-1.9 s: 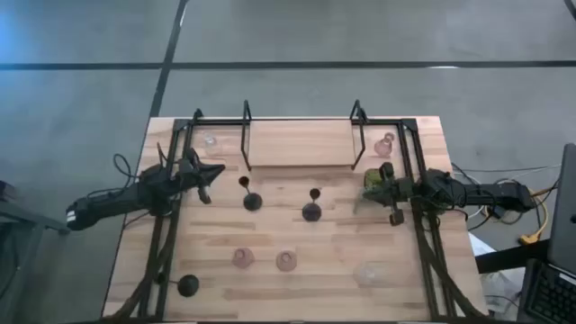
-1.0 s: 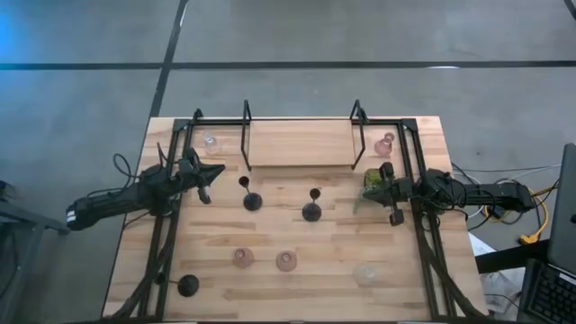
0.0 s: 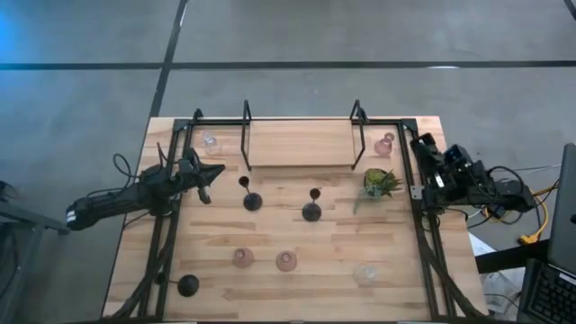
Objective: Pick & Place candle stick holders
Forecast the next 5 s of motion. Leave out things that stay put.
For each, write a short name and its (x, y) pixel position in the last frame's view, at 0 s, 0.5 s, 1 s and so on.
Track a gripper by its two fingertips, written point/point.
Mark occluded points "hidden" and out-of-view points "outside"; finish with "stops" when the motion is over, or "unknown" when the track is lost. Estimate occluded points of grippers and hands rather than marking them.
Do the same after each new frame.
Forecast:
robot's right gripper: (419, 143)/(419, 142) (405, 114)/(405, 114) (395, 80)/(395, 80) (402, 122)/(402, 122) (399, 120)/(399, 120) (391, 120)/(391, 120) (391, 117)/(392, 117) (385, 123)/(392, 121) (385, 125)/(393, 124) (390, 144)/(398, 143) (390, 137)/(396, 139)

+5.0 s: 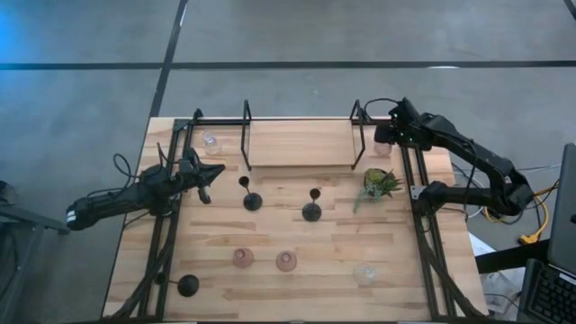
pink glass candle holder: (384, 145) (384, 145) (384, 145) (384, 145) (383, 146) (383, 147) (386, 149) hidden hidden (373, 100) (351, 99)
robot's right gripper: (390, 137)/(396, 139) (393, 135)/(398, 137) (391, 140)/(396, 141) (390, 141)/(393, 142) (385, 145)/(390, 146) (388, 146)/(389, 146) (392, 149)/(393, 149) (396, 141)/(396, 141) (401, 99)/(402, 99) (379, 92)/(379, 92) (355, 90)/(355, 90)

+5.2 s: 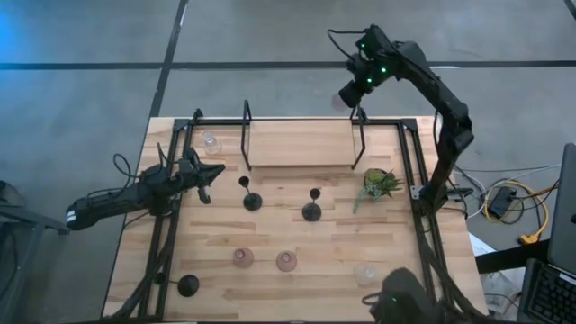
pink glass candle holder: (343, 99) (339, 115) (339, 119) (339, 126) stops
robot's right gripper: (347, 94)/(347, 94) (341, 107)/(341, 107) (340, 113)/(340, 113) (338, 119)/(338, 119) (339, 118)/(339, 118) (340, 116)/(340, 116) (337, 116)/(339, 112) (340, 113)/(343, 105) (343, 100)/(346, 92) (338, 103)/(342, 95) (330, 129)/(332, 122)

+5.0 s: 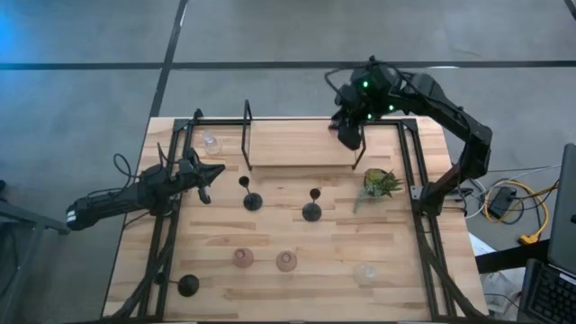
clear glass candle holder: (364, 274) (364, 274) (364, 274) (364, 274) (364, 274) (364, 274) (364, 274) (358, 248) (336, 179) (316, 126) (319, 127)
robot's right gripper: (330, 129)/(332, 122) (352, 194)/(351, 186) (380, 231)/(379, 222) (373, 248)/(373, 241) (368, 262)/(368, 257) (368, 271)/(368, 265) (369, 268)/(369, 267) (360, 257)/(360, 257) (340, 157)/(340, 156) (321, 113)/(322, 113) (319, 121)/(319, 120)

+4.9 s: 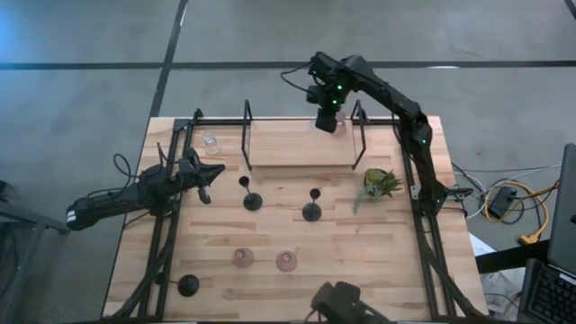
robot's right gripper: (320, 120)/(320, 120) (320, 122)/(320, 122) (321, 126)/(321, 125) (323, 128)/(323, 128) (322, 127)/(323, 124) (320, 127)/(322, 120) (322, 119)/(325, 111) (327, 114)/(330, 106) (356, 142)/(358, 137) (400, 153)/(400, 153) (421, 147)/(421, 147)

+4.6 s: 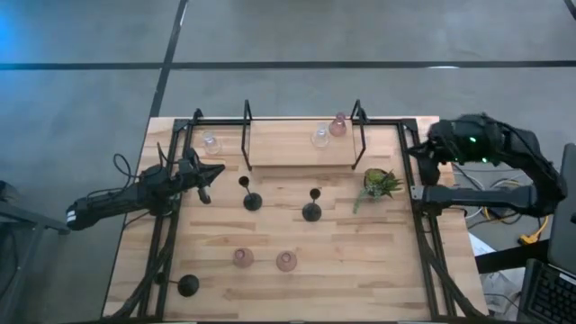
robot's left gripper: (225, 166)/(225, 167) (225, 166)/(225, 167) (225, 166)/(225, 167) (224, 163)/(224, 165) (217, 153)/(218, 154) (196, 124)/(197, 125) (228, 120)/(229, 121) (243, 153)/(242, 155) (245, 193)/(245, 195) (230, 234)/(229, 236) (236, 248)/(235, 250)
robot's right gripper: (406, 150)/(406, 150) (425, 145)/(425, 145) (429, 147)/(429, 147) (425, 147)/(425, 147) stops

